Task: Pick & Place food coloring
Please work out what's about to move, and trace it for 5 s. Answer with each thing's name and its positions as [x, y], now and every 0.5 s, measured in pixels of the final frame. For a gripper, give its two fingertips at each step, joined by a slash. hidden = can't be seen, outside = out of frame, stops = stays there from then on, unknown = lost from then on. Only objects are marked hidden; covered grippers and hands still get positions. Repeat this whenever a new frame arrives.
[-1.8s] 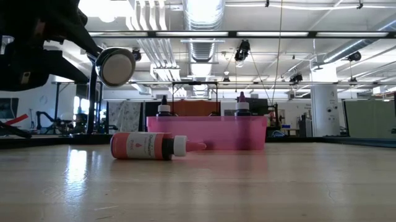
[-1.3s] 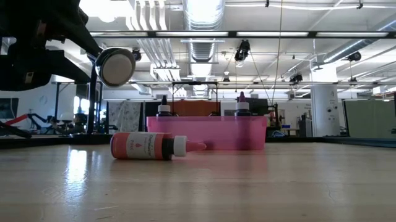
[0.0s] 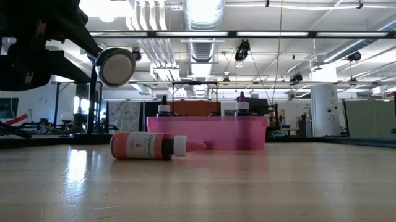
blue food coloring bottle: hidden hidden hidden hidden hidden [254, 60] [221, 61] [207, 100] [208, 121] [209, 124] [209, 125]
robot's right gripper: outside outside outside outside outside [304, 33]/[299, 35] [220, 37]/[223, 39] [208, 86]/[210, 87] [207, 108]/[210, 109] [207, 113]/[211, 114] [206, 107]/[214, 108]

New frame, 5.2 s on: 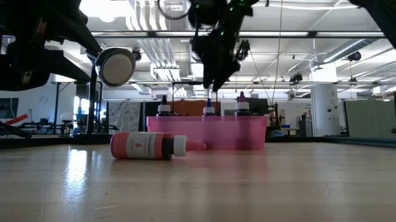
pink food coloring bottle: [155, 146] [155, 146] [155, 146] [154, 146] [168, 142] [243, 125] [318, 107] [380, 97] hidden hidden hidden
robot's left gripper: [89, 77]/[99, 56] [96, 75]/[105, 55] [96, 75]/[104, 55] [95, 76]/[103, 56] [94, 76]/[102, 56] [94, 77]/[102, 56] [94, 77]/[101, 57] [98, 76]/[106, 57] stops
robot's right gripper: [205, 91]/[214, 94] [219, 45]/[218, 55] [191, 97]/[191, 103] [181, 138]/[186, 138] [171, 152]/[177, 150] [185, 155]/[188, 154] [303, 93]/[304, 97] outside outside outside outside

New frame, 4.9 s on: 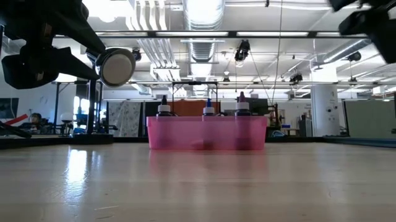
pink food coloring bottle: hidden hidden hidden hidden hidden hidden hidden hidden [269, 61] [229, 80] [217, 109]
robot's right gripper: outside/[393, 64] outside outside outside outside outside outside [391, 69]/[387, 72] [271, 44]/[273, 45] [228, 65]/[231, 66] [216, 100]/[219, 100]

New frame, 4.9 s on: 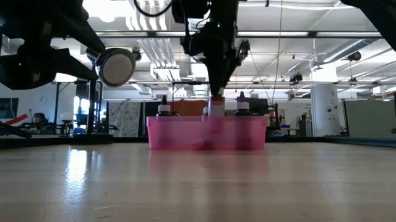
pink food coloring bottle: [217, 107] [218, 118] [218, 123] stops
robot's left gripper: [97, 76]/[105, 56] [95, 76]/[104, 57] [96, 76]/[104, 57] [96, 76]/[104, 56] [99, 74]/[107, 54] [101, 70]/[111, 49] [120, 41]/[126, 17] [127, 30]/[131, 5] outside outside [107, 3]/outside
robot's right gripper: [216, 93]/[218, 94] [218, 111]/[221, 111] [218, 103]/[224, 103] [245, 43]/[248, 49] [312, 31]/[316, 45] outside/[318, 26] outside outside/[319, 9] [328, 12]/[313, 36] [325, 39]/[312, 59] [325, 41]/[312, 61]

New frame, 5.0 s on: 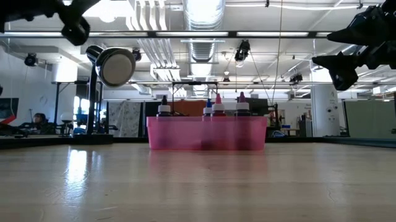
robot's left gripper: [107, 3]/outside [92, 36]/[81, 21] [100, 67]/[97, 56] stops
robot's right gripper: [325, 41]/[312, 61] [325, 41]/[312, 61] [325, 41]/[312, 61] [325, 41]/[312, 61] [325, 41]/[312, 61] [325, 41]/[312, 61] [328, 38]/[311, 52] [327, 43]/[311, 58] stops

